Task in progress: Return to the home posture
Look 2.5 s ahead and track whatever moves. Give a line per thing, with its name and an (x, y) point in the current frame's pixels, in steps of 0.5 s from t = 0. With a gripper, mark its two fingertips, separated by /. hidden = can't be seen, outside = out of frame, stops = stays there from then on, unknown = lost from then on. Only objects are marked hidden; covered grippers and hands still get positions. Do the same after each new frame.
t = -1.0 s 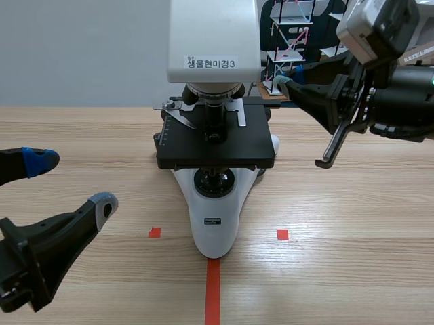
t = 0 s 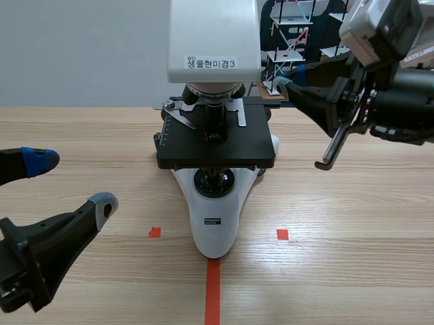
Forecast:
robot's right gripper: (284, 81)/(285, 79) (312, 165)/(357, 114) (353, 216)/(404, 160) (356, 211)/(408, 153) stops

